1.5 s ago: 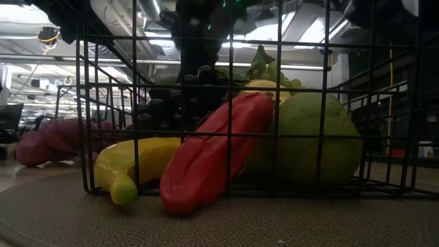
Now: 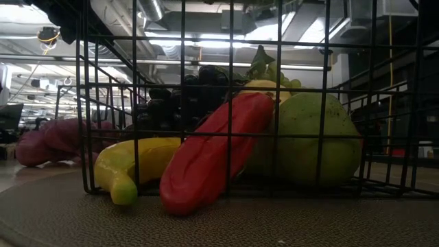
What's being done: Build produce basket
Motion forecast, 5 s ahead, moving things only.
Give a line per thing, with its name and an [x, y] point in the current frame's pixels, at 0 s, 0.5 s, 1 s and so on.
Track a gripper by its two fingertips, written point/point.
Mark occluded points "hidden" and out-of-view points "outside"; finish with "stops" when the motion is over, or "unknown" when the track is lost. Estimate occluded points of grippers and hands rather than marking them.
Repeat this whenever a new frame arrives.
purple garlic braid: [72, 142] [72, 142] [72, 142] [72, 142] [72, 142] [72, 142] [72, 142] [72, 142] [72, 142] [66, 143] [55, 145]
robot's left gripper: [113, 43]/[113, 38] [113, 43]/[113, 38] [113, 43]/[113, 38] [112, 47]/[112, 43] [111, 51]/[111, 47] [111, 51]/[112, 46] [112, 50]/[113, 46] [111, 61]/[111, 56] [118, 87]/[116, 85] [105, 121]/[100, 120] [82, 141]/[77, 142]
robot's right gripper: outside outside outside/[227, 9] [245, 15]/[237, 25] [245, 32]/[243, 36] [228, 45]/[230, 47] [239, 51]/[243, 55] [252, 44]/[254, 48] outside/[277, 7] outside outside

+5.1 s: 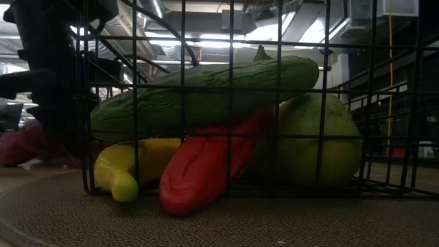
purple garlic braid: [54, 145] [49, 145] [46, 138] [50, 113] [54, 87] [97, 38] [152, 29] [182, 25] [181, 28] [188, 36] [171, 39]
robot's left gripper: [81, 142]/[76, 142] [68, 143]/[59, 144] [54, 157]/[44, 158] [50, 155]/[49, 155] [93, 99]/[93, 99] [158, 18]/[158, 18] outside outside outside outside outside

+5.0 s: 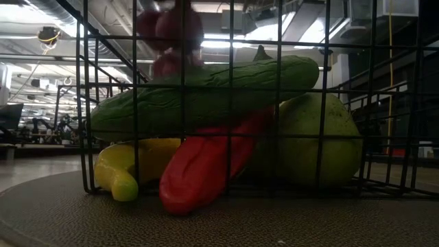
purple garlic braid: [171, 39] [164, 39] [169, 37] [171, 35] [184, 39] [230, 62] [262, 79] [275, 86] [284, 93] [283, 95] [281, 96]
robot's right gripper: outside outside [309, 8]/[304, 17] outside/[313, 6] outside outside/[321, 0] outside outside outside outside outside

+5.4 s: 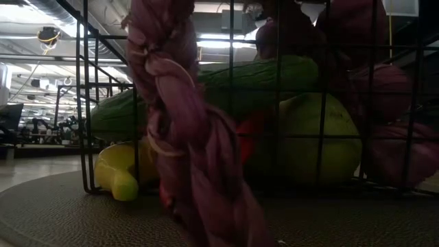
purple garlic braid: [281, 96] [285, 103] [286, 100] [288, 97] [296, 93] [309, 87] [323, 61] [307, 43] [295, 51] [292, 64] [293, 71]

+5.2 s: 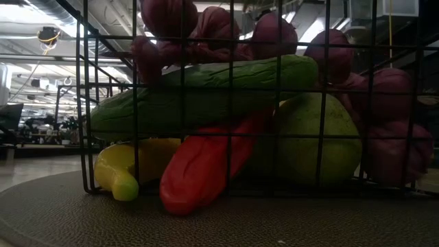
robot's left gripper: outside outside outside outside outside outside outside outside outside [93, 15]/[80, 2] [92, 32]/[80, 20]
robot's right gripper: outside outside outside outside outside outside/[362, 7] [372, 9]/[359, 22] [372, 12]/[359, 25] [372, 13]/[359, 25] [372, 16]/[360, 28] [365, 24]/[355, 35]

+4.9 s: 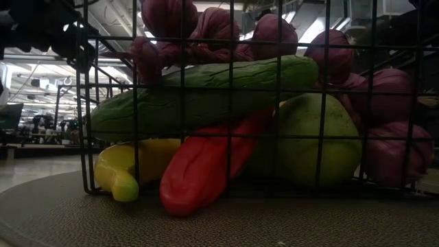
robot's left gripper: [91, 30]/[80, 17] [93, 34]/[82, 22] [89, 64]/[77, 53] stops
robot's right gripper: [365, 24]/[355, 35] [366, 28]/[355, 38] [365, 29]/[355, 39] [370, 18]/[355, 27] [362, 25]/[349, 33] [347, 44]/[338, 49] [347, 45]/[338, 49] [347, 43]/[338, 48] [347, 43]/[338, 48] [350, 41]/[340, 46] [351, 41]/[340, 46]

